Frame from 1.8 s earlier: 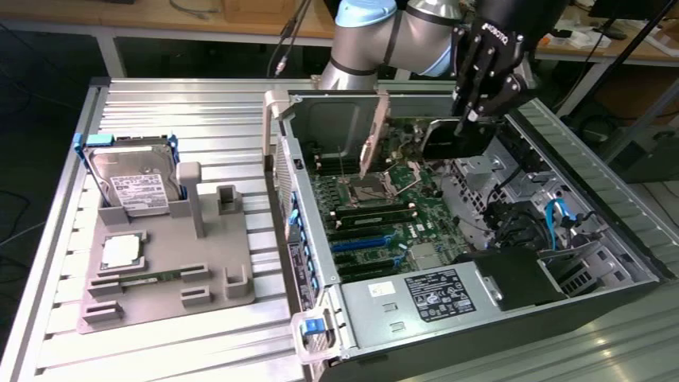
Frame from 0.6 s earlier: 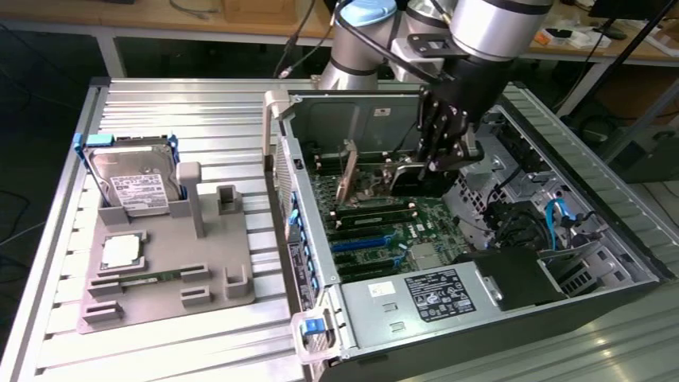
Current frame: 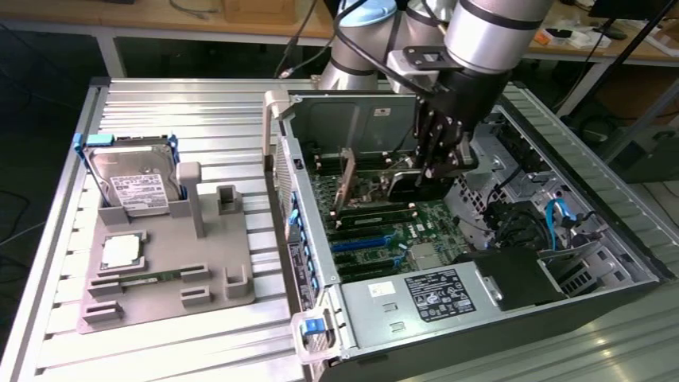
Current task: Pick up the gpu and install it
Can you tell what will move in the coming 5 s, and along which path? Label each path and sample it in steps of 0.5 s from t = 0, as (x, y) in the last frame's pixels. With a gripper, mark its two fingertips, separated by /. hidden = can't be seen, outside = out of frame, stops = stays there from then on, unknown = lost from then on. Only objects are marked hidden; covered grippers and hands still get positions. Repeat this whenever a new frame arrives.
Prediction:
graphics card: (392, 185) (389, 190) (386, 194) (383, 198) (381, 201) (378, 204) (376, 206) (373, 209) (372, 213) stops
gripper: (420, 172)/(424, 181) (417, 177)/(422, 186) (413, 181)/(418, 190) (407, 185)/(412, 194) (402, 189)/(406, 198) (399, 192)/(403, 202) (397, 195)/(402, 205) (397, 199)/(401, 208) (397, 203)/(401, 212) stops

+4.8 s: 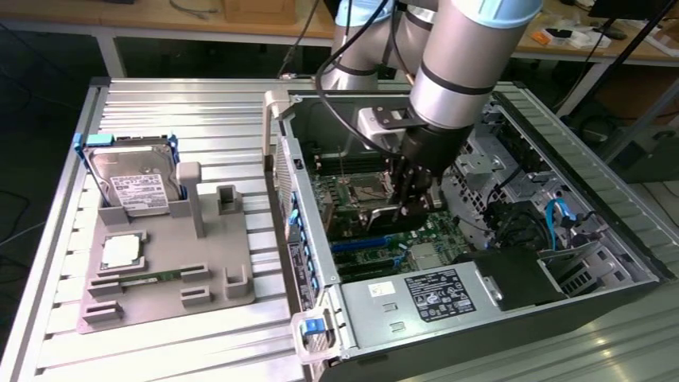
gripper: (397, 207)/(401, 216) (396, 208)/(400, 218) (395, 210)/(399, 219) (394, 213)/(398, 222) (389, 214)/(393, 224) (387, 215)/(390, 225) (385, 216)/(389, 226) stops

